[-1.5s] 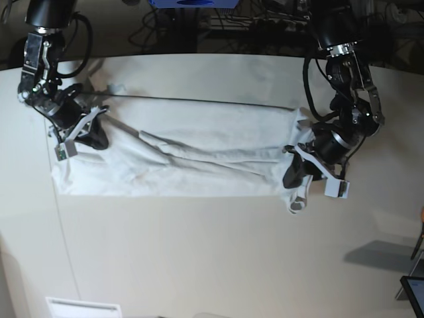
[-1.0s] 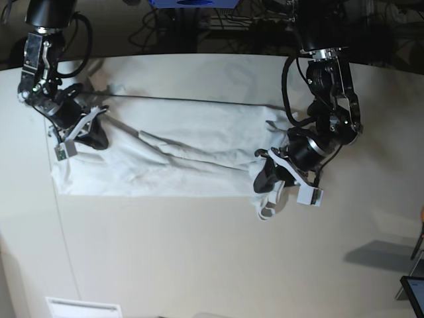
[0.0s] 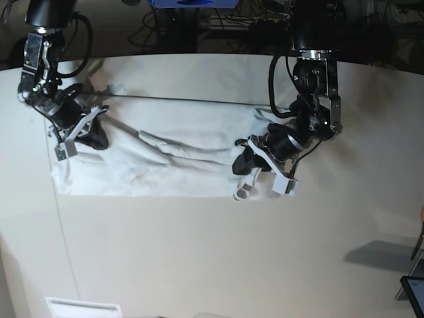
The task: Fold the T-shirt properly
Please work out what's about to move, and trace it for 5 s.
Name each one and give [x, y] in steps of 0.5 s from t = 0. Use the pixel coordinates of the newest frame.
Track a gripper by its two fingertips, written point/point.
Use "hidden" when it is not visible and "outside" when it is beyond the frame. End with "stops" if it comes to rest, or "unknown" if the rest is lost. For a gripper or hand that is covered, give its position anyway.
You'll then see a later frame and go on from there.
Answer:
white T-shirt: [168, 147] [167, 147] [167, 147] [167, 147] [167, 147] [167, 147] [167, 147] [167, 147] [166, 147] [165, 148] [178, 147]
robot's left gripper: [237, 168]/[234, 167] [237, 167]/[234, 166] [225, 163]/[215, 159] [211, 167]/[200, 161] [209, 178]/[201, 170] [256, 155]/[256, 155] [223, 136]/[223, 136] [227, 142]/[227, 142] [246, 154]/[246, 154] [246, 153]/[246, 152] [269, 145]/[269, 145]
robot's right gripper: [106, 142]/[106, 142] [107, 142]/[106, 142] [106, 142]/[106, 142] [106, 142]/[106, 142] [106, 142]/[106, 142] [107, 142]/[106, 142] [107, 142]/[107, 142] [107, 142]/[107, 142] [107, 142]/[107, 142] [115, 135]/[104, 140] [68, 156]/[52, 157]

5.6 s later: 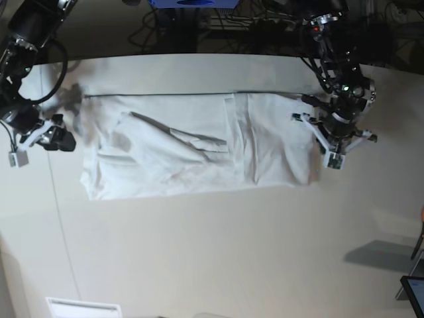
white T-shirt: [195, 144] [195, 144] [195, 144] [195, 144] [192, 143] [182, 146] [169, 151] [156, 156] [151, 160] [151, 163] [150, 168]
robot's left gripper: [324, 144]/[324, 144] [344, 109]/[344, 109] [321, 130]/[321, 130] [308, 135]/[308, 135] [299, 141]/[299, 141] [277, 143]/[277, 143] [272, 152]/[272, 152] [247, 160]/[247, 159] [240, 162]/[240, 162] [242, 162]/[242, 162] [231, 163]/[231, 163]
robot's right gripper: [76, 148]/[63, 147] [85, 145]/[69, 143] [95, 148]/[81, 144] [118, 148]/[103, 146] [125, 148]/[113, 145] [119, 141]/[117, 140] [89, 144]/[86, 144] [93, 170]/[90, 170] [116, 172]/[112, 172] [102, 182]/[98, 183] [110, 187]/[105, 188]

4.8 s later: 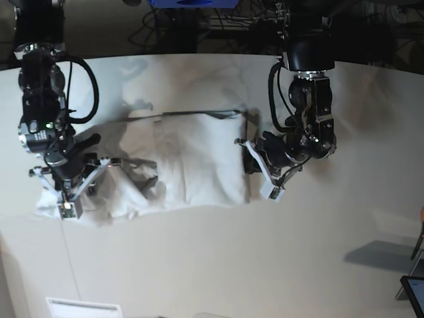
white T-shirt: [150, 166] [150, 171] [162, 168] [167, 167] [172, 166] [172, 165] [172, 168] [173, 167] [174, 167] stops
robot's left gripper: [240, 162]/[239, 162] [226, 167]/[226, 167] [219, 168]/[219, 168] [221, 167]/[220, 167] [221, 168]/[221, 168] [222, 166]/[222, 166] [244, 165]/[244, 165] [321, 154]/[320, 154] [345, 128]/[345, 128] [344, 130]/[344, 130] [342, 133]/[342, 133]
robot's right gripper: [100, 189]/[95, 189] [130, 186]/[125, 187] [161, 172]/[156, 174] [167, 168]/[163, 170] [188, 157]/[184, 159] [213, 158]/[197, 166] [241, 158]/[216, 172] [212, 202]/[211, 202] [195, 230]/[195, 230] [210, 193]/[210, 193] [210, 209]/[209, 209]

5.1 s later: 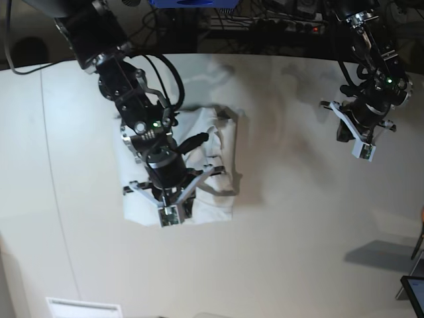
robot's left gripper: [338, 133]/[338, 133] [337, 130]/[337, 130] [294, 146]/[294, 146] [283, 95]/[283, 95] [255, 85]/[255, 85] [231, 110]/[230, 110] [224, 179]/[224, 179] [215, 165]/[215, 165] [221, 162]/[221, 162] stops
robot's right gripper: [193, 207]/[192, 207] [174, 155]/[174, 155] [152, 180]/[152, 180] [100, 161]/[100, 161] [101, 183]/[100, 183] [117, 211]/[116, 211] [125, 211]/[125, 211] [134, 205]/[134, 205] [147, 222]/[147, 222] [142, 205]/[141, 205] [149, 196]/[149, 196]

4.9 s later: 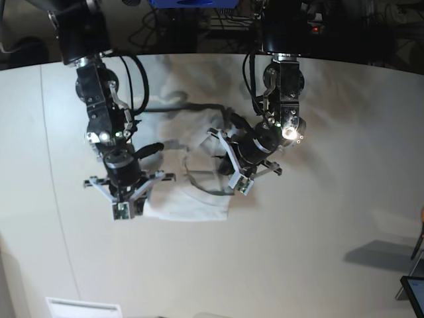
white T-shirt: [176, 164] [176, 164] [176, 164] [176, 164] [176, 164] [176, 164] [177, 164] [178, 164] [178, 164] [179, 169] [181, 172]
robot's left gripper: [221, 162]/[221, 162] [221, 162]/[221, 162] [221, 163]/[221, 163] [221, 163]/[221, 163] [222, 163]/[222, 163] [225, 164]/[225, 164] [243, 161]/[243, 161] [243, 85]/[243, 85] [243, 113]/[243, 113] [241, 135]/[241, 135] [248, 177]/[247, 177]
robot's right gripper: [144, 214]/[144, 214] [148, 192]/[148, 192] [167, 179]/[167, 179] [173, 212]/[173, 212] [192, 200]/[191, 200] [203, 189]/[202, 189] [160, 203]/[159, 203] [101, 172]/[100, 172] [105, 149]/[104, 149] [133, 128]/[132, 128] [174, 113]/[173, 113]

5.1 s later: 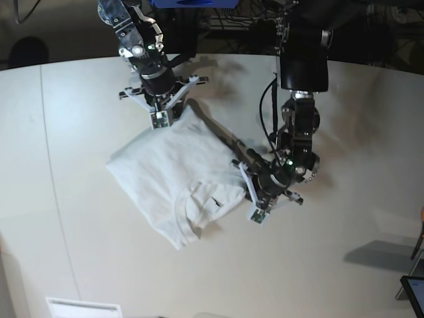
white T-shirt: [182, 173] [182, 173] [182, 173] [182, 173] [178, 177] [171, 184] stops
robot's left gripper: [247, 191]/[247, 191] [230, 236]/[230, 236] [288, 163]/[288, 163] [272, 153]/[272, 153] [246, 163]/[246, 162] [225, 193]/[225, 193] [210, 207]/[210, 207] [246, 207]/[246, 207] [219, 175]/[219, 175] [216, 150]/[216, 150] [231, 176]/[231, 176]
robot's right gripper: [182, 110]/[182, 110] [129, 123]/[128, 123] [92, 159]/[92, 159] [110, 175]/[109, 175] [112, 176]/[112, 176] [115, 158]/[115, 158] [123, 146]/[123, 146] [86, 154]/[86, 154] [134, 162]/[133, 162] [139, 151]/[139, 151] [140, 157]/[139, 157]

